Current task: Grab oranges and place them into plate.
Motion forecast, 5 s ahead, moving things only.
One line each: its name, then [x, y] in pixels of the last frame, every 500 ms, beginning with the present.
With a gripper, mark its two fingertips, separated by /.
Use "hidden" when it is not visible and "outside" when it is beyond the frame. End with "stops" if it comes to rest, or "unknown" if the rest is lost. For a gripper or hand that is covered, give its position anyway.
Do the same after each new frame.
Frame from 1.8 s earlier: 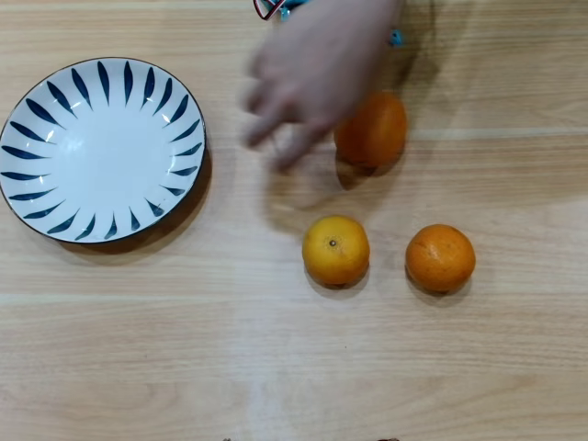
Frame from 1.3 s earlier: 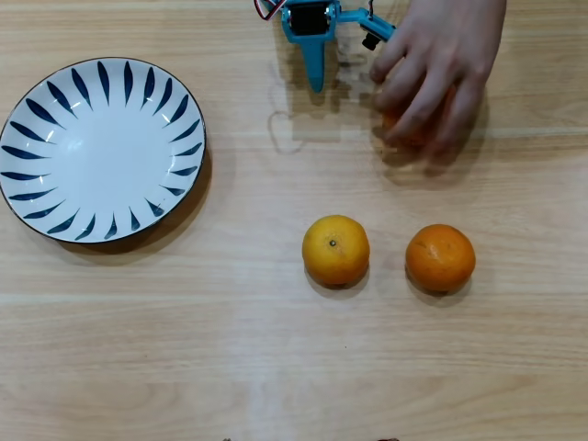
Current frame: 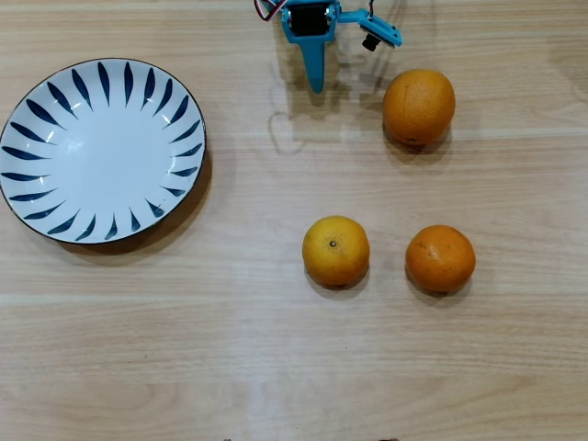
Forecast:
yellow-topped orange: [336, 250] [336, 250] [336, 250] [336, 250] [336, 250] [336, 250] [336, 250] [336, 250] [337, 251] [286, 213] [235, 175]
gripper: [316, 94]/[316, 94] [314, 75]/[314, 75] [329, 58]/[329, 58] [387, 126]/[387, 127] [413, 147]/[400, 166] [422, 147]/[379, 188] [382, 224]/[321, 252] [367, 247]/[305, 265] [366, 254]/[318, 266] [363, 254]/[319, 266] [266, 188]/[212, 191]

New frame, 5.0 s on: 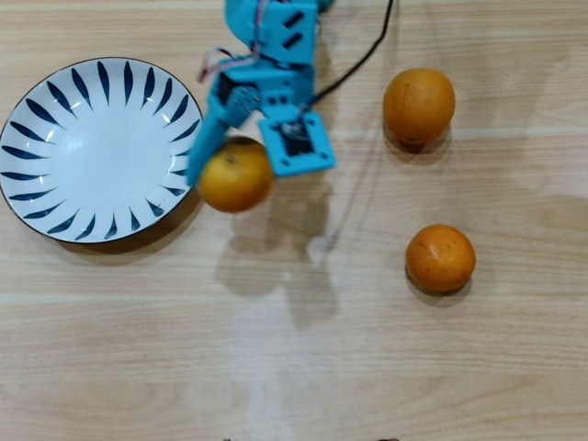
large orange: [419, 107] [419, 107] [419, 107] [419, 107] [419, 107] [419, 107] [419, 107] [419, 109] [366, 103] [277, 90] [189, 78]
yellow-topped orange: [235, 175] [123, 131] [62, 119] [40, 127] [40, 136] stops
gripper: [266, 188]/[212, 191] [119, 122]/[65, 112] [110, 130]/[53, 121] [154, 129]/[111, 128] [340, 54]/[306, 60] [446, 45]/[399, 66] [458, 85]/[403, 108] [450, 110]/[397, 129] [449, 112]/[401, 126] [401, 134]/[348, 151] [238, 85]/[176, 84]

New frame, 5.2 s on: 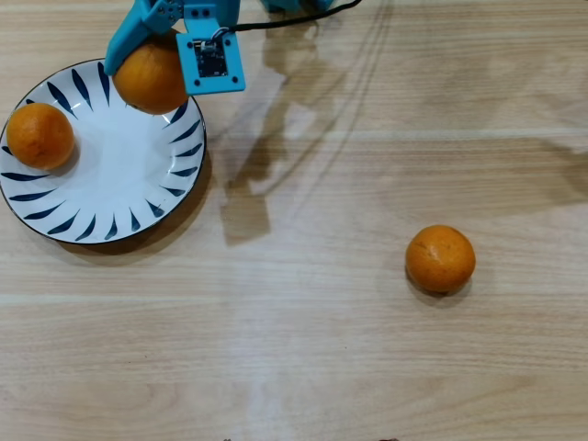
large orange: [153, 73] [121, 94] [112, 97] [126, 98] stops
small orange: [440, 258] [440, 258] [440, 258] [440, 258] [440, 258] [439, 260] [429, 266] [414, 268] [400, 252] [328, 220] [203, 198]
gripper: [192, 85]/[133, 83] [159, 105]/[96, 109] [187, 120]/[133, 125] [443, 141]/[402, 160] [499, 185]/[446, 213] [505, 245]/[455, 270] [469, 274]/[420, 294] [452, 280]/[411, 295] [447, 278]/[410, 292] [329, 218]/[286, 228] [152, 172]/[107, 173]

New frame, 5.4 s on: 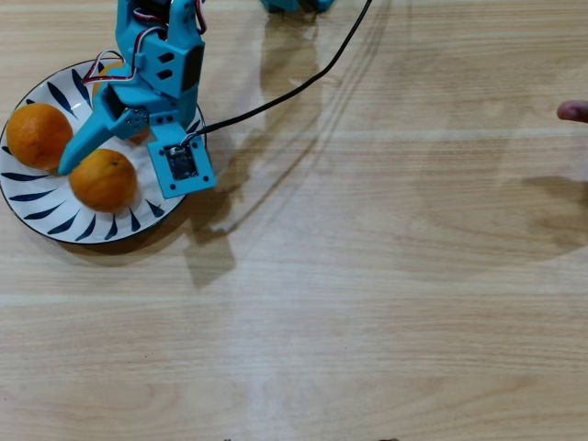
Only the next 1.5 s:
small orange: [103, 180] [80, 188] stops
gripper: [155, 173]/[87, 181] [214, 136]/[171, 144] [326, 88]/[326, 89] [324, 94]/[324, 94]

